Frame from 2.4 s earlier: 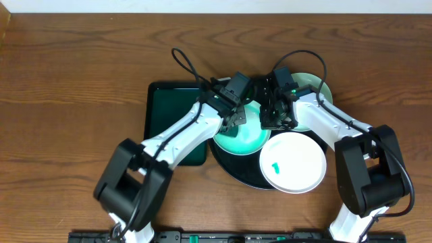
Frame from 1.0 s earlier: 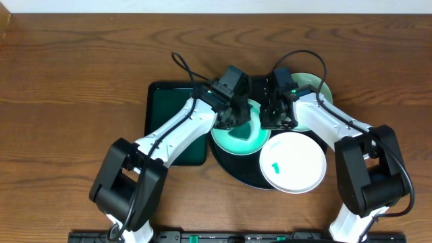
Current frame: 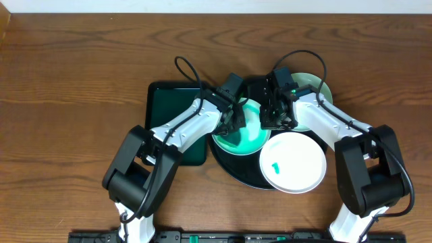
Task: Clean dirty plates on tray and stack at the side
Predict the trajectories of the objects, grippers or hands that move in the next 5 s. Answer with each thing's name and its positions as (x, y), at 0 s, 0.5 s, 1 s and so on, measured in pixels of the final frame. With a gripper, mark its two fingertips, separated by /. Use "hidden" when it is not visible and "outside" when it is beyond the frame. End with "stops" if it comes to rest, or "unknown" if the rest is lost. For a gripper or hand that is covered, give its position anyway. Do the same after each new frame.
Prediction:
light green plate: (241, 127) (240, 127) (241, 127) (241, 127) (240, 126) (240, 126) (240, 126) (240, 126) (240, 126) (244, 123) (250, 116)
green sponge: (231, 132) (237, 126) (227, 128) (224, 127) (220, 124) (185, 127) (172, 137) stops
robot's left gripper: (233, 126)/(235, 126) (238, 116)/(239, 116) (223, 117)/(225, 117) (233, 124)/(235, 123) (239, 121)/(240, 121) (178, 117)/(179, 117) (171, 132)/(173, 132) (163, 129)/(180, 126) (134, 106)/(160, 98) stops
robot's right gripper: (268, 123)/(268, 123) (268, 123)/(268, 123) (268, 123)/(268, 123) (268, 123)/(268, 123) (268, 123)/(268, 123) (268, 123)/(268, 123) (268, 123)/(268, 123) (264, 124)/(269, 124) (268, 124)/(268, 124) (272, 119)/(272, 119) (277, 116)/(277, 116)

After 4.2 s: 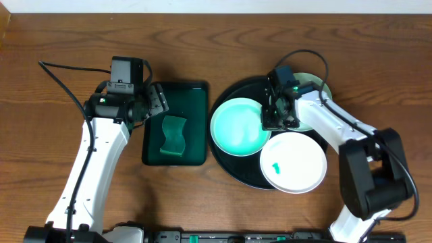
light green plate: (240, 126) (246, 120) (252, 114) (250, 111) (250, 110) (246, 111) (242, 112) (239, 113) (237, 117) (232, 114) (220, 101)
robot's right gripper: (270, 125)/(270, 125) (272, 119)/(272, 119) (282, 113)/(282, 113) (280, 110)/(280, 110) (280, 109)/(280, 109) (277, 101)/(277, 101) (271, 102)/(271, 102) (270, 114)/(270, 114) (268, 119)/(268, 119) (262, 109)/(262, 109) (250, 98)/(250, 98)

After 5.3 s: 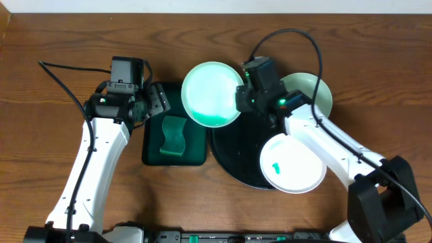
light green plate: (213, 95) (191, 84) (178, 74) (180, 68) (180, 66) (192, 72) (205, 77) (231, 80) (311, 74) (365, 85) (369, 109)
robot's right gripper: (242, 91)/(242, 91) (222, 78)/(222, 78) (207, 64)/(207, 64) (206, 59)/(206, 59) (206, 57)/(206, 57) (210, 60)/(210, 60) (223, 73)/(223, 73) (257, 73)/(257, 73) (349, 64)/(349, 64) (419, 101)/(419, 101) (394, 126)/(394, 126)

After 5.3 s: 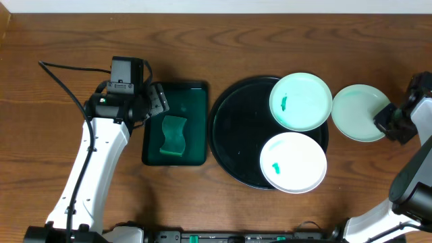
white plate with green stain: (293, 163) (293, 163) (293, 163) (290, 162) (286, 162) (271, 156) (251, 142) (247, 137) (247, 136) (245, 136) (254, 133)
robot's right gripper: (383, 130)/(387, 133) (361, 121)/(373, 130) (317, 160)/(337, 164) (321, 169)/(330, 171) (318, 170)/(319, 170) (300, 162)/(300, 162) (279, 145)/(279, 145) (272, 136)/(278, 139) (271, 127)/(276, 127) (273, 127)/(273, 127) (284, 126)/(284, 126)

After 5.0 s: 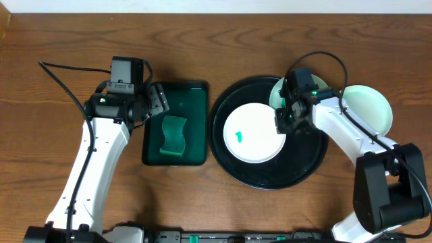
robot's left gripper: (134, 107)/(160, 98) (134, 107)/(160, 98) (134, 107)/(160, 98) (134, 107)/(160, 98) (134, 107)/(160, 98) (139, 110)/(165, 102) (165, 127)/(187, 122) (166, 129)/(178, 127) (167, 132)/(179, 130) (167, 134)/(179, 133) (171, 136)/(172, 136)
robot's right gripper: (284, 126)/(284, 126) (282, 132)/(284, 132) (283, 136)/(284, 136) (282, 136)/(284, 136) (283, 136)/(283, 136) (283, 136)/(283, 136) (283, 136)/(283, 136) (283, 136)/(283, 136) (283, 136)/(283, 136) (283, 136)/(283, 136) (277, 136)/(289, 136)

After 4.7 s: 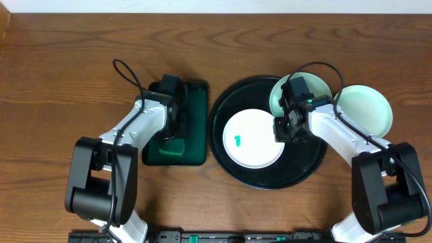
green sponge: (173, 138) (171, 134) (167, 119) (167, 119) (167, 121) (169, 126) (170, 130) (171, 130) (168, 126) (166, 121) (163, 117)
robot's left gripper: (169, 135)/(177, 134) (169, 125)/(171, 125) (164, 108)/(166, 108) (164, 108)/(166, 108) (164, 108)/(166, 108) (167, 117)/(169, 117) (170, 124)/(171, 124) (170, 123)/(172, 123) (165, 109)/(167, 109) (159, 107)/(161, 106) (159, 107)/(161, 107)

